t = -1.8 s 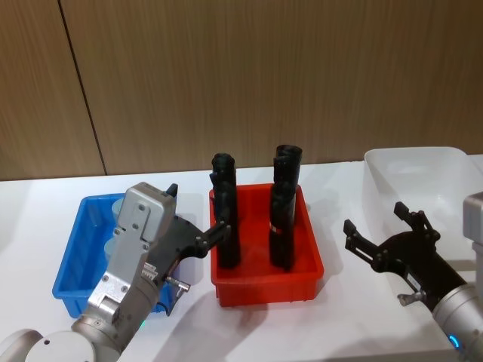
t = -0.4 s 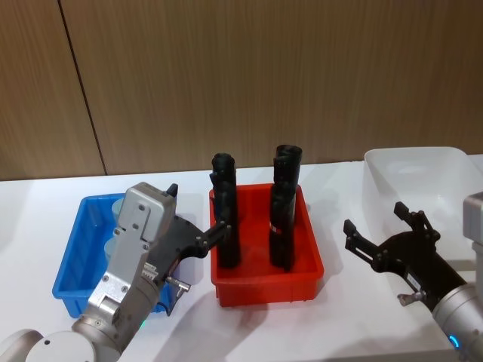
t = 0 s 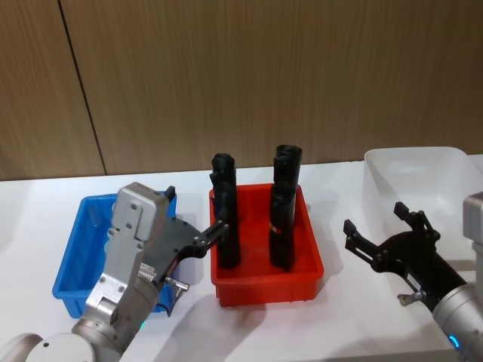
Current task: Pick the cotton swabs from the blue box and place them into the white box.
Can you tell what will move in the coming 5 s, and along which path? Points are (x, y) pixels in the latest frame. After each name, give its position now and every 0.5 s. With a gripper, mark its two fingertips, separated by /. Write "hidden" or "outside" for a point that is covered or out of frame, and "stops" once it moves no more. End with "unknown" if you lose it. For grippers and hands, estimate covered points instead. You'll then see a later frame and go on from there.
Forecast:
cotton swab jar with blue lid: (124, 261) hidden (124, 261) (124, 261) (124, 261) (124, 261) (124, 261) (124, 261) (125, 260) (126, 251) (135, 220)
robot's left gripper: (171, 195)/(221, 215) (155, 201)/(205, 215) (123, 213)/(172, 221) (100, 227)/(149, 232) (90, 235)/(137, 237) (92, 238)/(137, 240) (97, 240)/(140, 243) (103, 240)/(144, 244) (111, 242)/(144, 244) (112, 235)/(139, 237) (119, 199)/(148, 205)

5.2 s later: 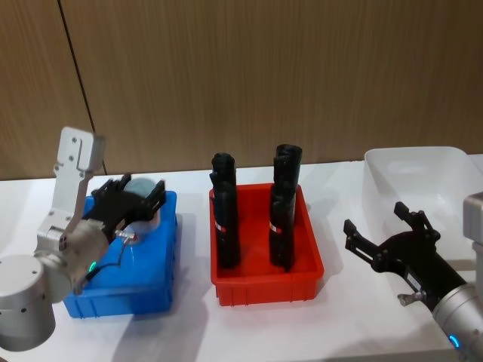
cotton swab jar with blue lid: (142, 205) (185, 175) (224, 160) (251, 153) (278, 146) (297, 137) (303, 135) stops
robot's left gripper: (131, 181)/(160, 187) (173, 150)/(203, 159) (212, 132)/(241, 141) (236, 125)/(265, 134) (266, 116)/(293, 125) (286, 106)/(314, 117) (292, 104)/(320, 115) stops
robot's right gripper: (347, 223)/(395, 205) (347, 223)/(395, 205) (347, 223)/(396, 205) (347, 223)/(396, 205) (347, 223)/(396, 205) (347, 223)/(395, 205) (345, 222)/(393, 203) (334, 214)/(382, 190) (328, 197)/(374, 170) (314, 185)/(359, 157) (300, 177)/(345, 149)

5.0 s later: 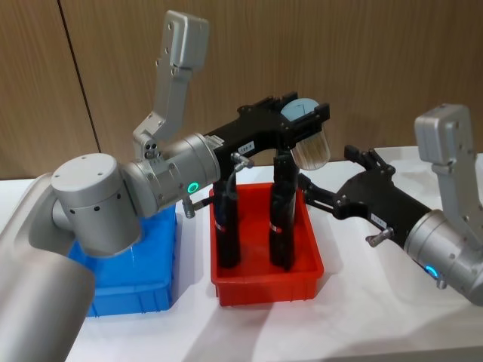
cotton swab jar with blue lid: (306, 134) (306, 134) (306, 134) (306, 134) (303, 137) (302, 137) (301, 134) (312, 141) (339, 147) (389, 150) (434, 158)
robot's right gripper: (300, 177)/(345, 149) (293, 171)/(337, 143) (289, 164)/(333, 136) (281, 162)/(324, 134) (277, 162)/(310, 139) (279, 158)/(305, 140) (278, 155)/(304, 137) (281, 158)/(308, 140) (313, 170)/(339, 155) (368, 166)/(395, 155) (414, 173)/(442, 165)

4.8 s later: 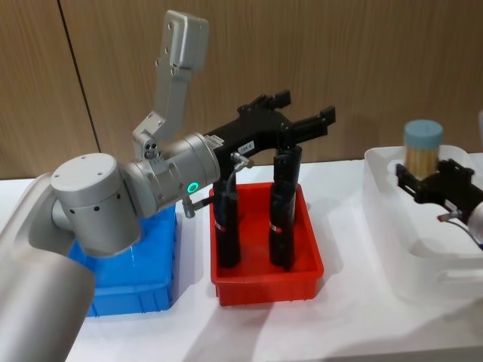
cotton swab jar with blue lid: (422, 151) (451, 170) (460, 253) (465, 250) stops
robot's left gripper: (287, 100)/(329, 117) (287, 100)/(329, 117) (287, 100)/(329, 117) (287, 100)/(329, 117) (287, 100)/(329, 117) (287, 100)/(329, 117) (272, 113)/(315, 131) (229, 148)/(273, 169) (191, 178)/(239, 200) (174, 192)/(223, 215) (174, 192)/(223, 215)
robot's right gripper: (396, 166)/(424, 157) (429, 183)/(456, 177) (435, 195)/(474, 188) (439, 197)/(481, 189) (442, 194)/outside (443, 192)/outside (430, 196)/(474, 187) (391, 208)/(437, 195) (355, 220)/(402, 203) (347, 223)/(396, 205) (347, 223)/(395, 205)

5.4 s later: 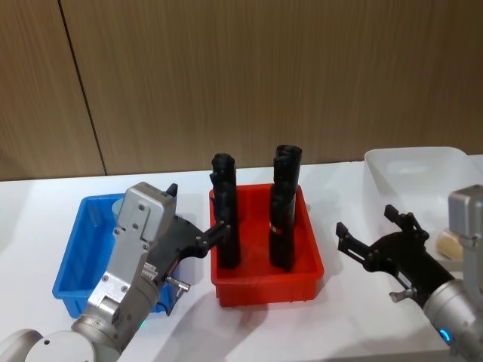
black trash bag roll: (282, 225) (282, 225) (282, 225) (282, 225) (282, 225) (282, 225) (282, 225) (280, 225) (278, 215) (281, 185) (312, 147)
robot's right gripper: (338, 226)/(385, 208) (319, 217)/(362, 200) (302, 204)/(340, 187) (283, 202)/(317, 184) (270, 203)/(301, 186) (263, 203)/(293, 186) (260, 202)/(290, 185) (262, 198)/(282, 185) (264, 188)/(278, 179) (268, 154)/(281, 145) (300, 112)/(314, 104)

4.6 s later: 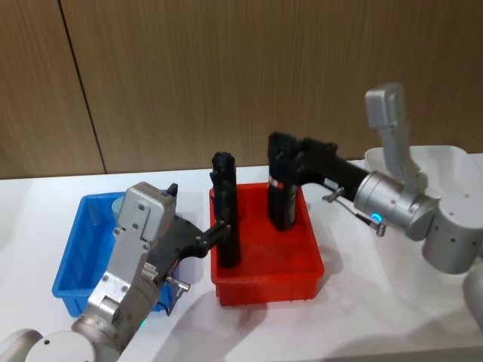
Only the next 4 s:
black trash bag roll: (281, 178) (319, 140) (375, 119) (433, 137) (467, 168) (453, 218) (429, 249) stops
robot's right gripper: (272, 144)/(285, 136) (312, 103)/(327, 95) (365, 83)/(382, 75) (426, 89)/(445, 83) (467, 119)/outside (469, 131)/outside (468, 134)/outside stops

